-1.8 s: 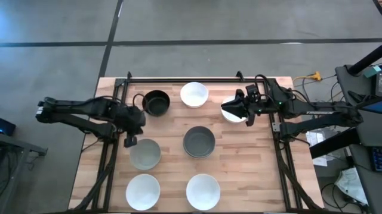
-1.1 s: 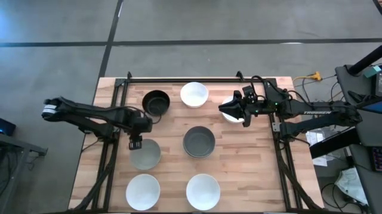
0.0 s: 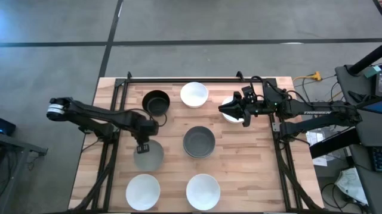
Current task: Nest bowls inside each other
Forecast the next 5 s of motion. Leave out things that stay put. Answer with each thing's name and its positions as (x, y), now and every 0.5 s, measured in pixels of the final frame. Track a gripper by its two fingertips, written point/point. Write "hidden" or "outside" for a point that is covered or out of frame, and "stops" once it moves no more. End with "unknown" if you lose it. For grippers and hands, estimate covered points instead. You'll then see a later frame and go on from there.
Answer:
light gray bowl: (149, 155) (158, 150) (172, 147) (187, 144) (202, 140) stops
robot's left gripper: (149, 140)/(149, 140) (157, 134)/(157, 134) (170, 127)/(170, 127) (192, 123)/(192, 123) (194, 126)/(194, 126) (193, 125)/(193, 125) (196, 124)/(196, 124) (194, 125)/(194, 125) (194, 126)/(194, 126) (193, 125)/(194, 127) (196, 129)/(197, 132)
robot's right gripper: (219, 109)/(219, 107) (220, 110)/(219, 109) (231, 113)/(230, 111) (252, 108)/(252, 107) (248, 119)/(247, 118) (245, 123)/(244, 122) stops

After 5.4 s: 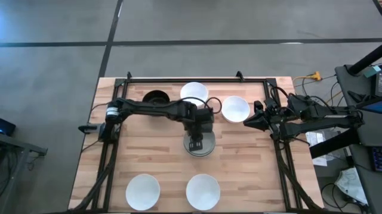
white bowl: (235, 109) (235, 109) (235, 109) (235, 109) (235, 109) (235, 109) (235, 109) (235, 109) (234, 108) (232, 105) (230, 102)
robot's left gripper: (202, 141)/(202, 141) (204, 154)/(204, 154) (204, 154)/(204, 154) (203, 152)/(203, 152) (191, 142)/(191, 142) (164, 130)/(164, 130) (148, 124)/(148, 124) (142, 123)/(145, 130) stops
robot's right gripper: (244, 124)/(243, 123) (244, 124)/(243, 123) (244, 125)/(243, 124) (244, 125)/(243, 124) (240, 131)/(240, 130) (232, 132)/(233, 128) (229, 127)/(233, 121) (227, 124)/(232, 119) (226, 123)/(230, 118) (224, 122)/(224, 121) (224, 115)/(224, 115)

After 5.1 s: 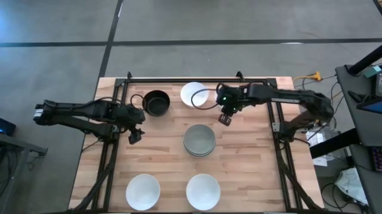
white bowl: (230, 101) (202, 110) (201, 119) (200, 128) (199, 137) (199, 138) (200, 141) stops
robot's right gripper: (221, 112)/(221, 112) (207, 126)/(207, 126) (206, 147)/(206, 147) (208, 155)/(208, 155) (206, 153)/(206, 153) (204, 154)/(204, 154) (205, 157)/(205, 157) (203, 159)/(202, 156) (200, 149)/(200, 147) (221, 159)/(224, 157) (215, 175)/(221, 172)

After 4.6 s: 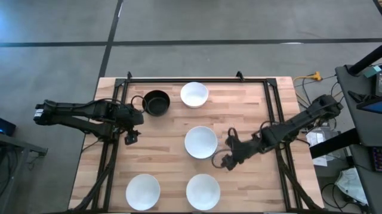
white bowl: (203, 192) (203, 192) (203, 192) (209, 192) (221, 191) (217, 172) (209, 149) (202, 126) (201, 132) (205, 139) (203, 140)
robot's left gripper: (140, 124)/(141, 133) (141, 124)/(142, 133) (141, 124)/(142, 133) (142, 124)/(143, 133) (144, 125)/(144, 135) (150, 125)/(152, 134) (153, 123)/(154, 133) (153, 123)/(154, 132) (146, 124)/(148, 133) stops
robot's right gripper: (221, 165)/(224, 162) (213, 177)/(218, 174) (211, 186)/(215, 182) (218, 184)/(219, 184) (228, 179)/(228, 179) (225, 148)/(225, 148) (211, 116)/(211, 116) (209, 110)/(209, 110) (206, 118)/(206, 118) (211, 125)/(211, 125) (210, 126)/(210, 126)

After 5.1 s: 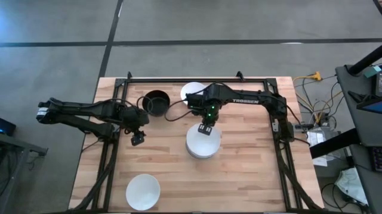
robot's left gripper: (144, 126)/(146, 134) (145, 126)/(147, 134) (145, 126)/(147, 135) (145, 126)/(147, 135) (145, 126)/(147, 135) (145, 126)/(147, 135) (146, 124)/(148, 133) (154, 119)/(156, 128) (158, 104)/(161, 113) (163, 104)/(167, 110) (166, 108)/(170, 113)
robot's right gripper: (208, 126)/(208, 126) (207, 128)/(207, 128) (207, 130)/(207, 130) (205, 131)/(205, 130) (201, 128)/(202, 127) (201, 128)/(201, 128) (206, 114)/(206, 114) (219, 109)/(219, 108) (223, 115)/(223, 115) (229, 115)/(229, 115) (229, 117)/(230, 116)

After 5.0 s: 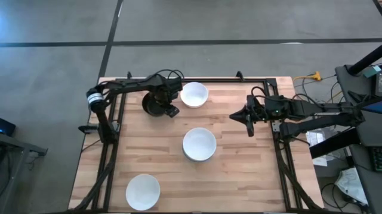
black bowl: (156, 103) (156, 103) (155, 103) (155, 102) (162, 96) (176, 105) (189, 114) (195, 127) (200, 132) (203, 137) (203, 141)
robot's left gripper: (166, 108)/(170, 113) (165, 108)/(168, 111) (163, 109)/(166, 112) (164, 111)/(164, 111) (169, 104)/(169, 104) (183, 105)/(183, 105) (182, 127)/(182, 127) (179, 136)/(179, 136) (186, 142)/(186, 142) (188, 143)/(188, 143) (186, 148)/(186, 148)
robot's right gripper: (229, 117)/(230, 116) (233, 117)/(233, 117) (234, 118)/(234, 118) (234, 118)/(234, 118) (234, 118)/(234, 118) (234, 118)/(234, 118) (234, 118)/(234, 117) (234, 120)/(234, 120) (233, 119)/(233, 118) (233, 124)/(233, 124) (230, 136)/(230, 136)

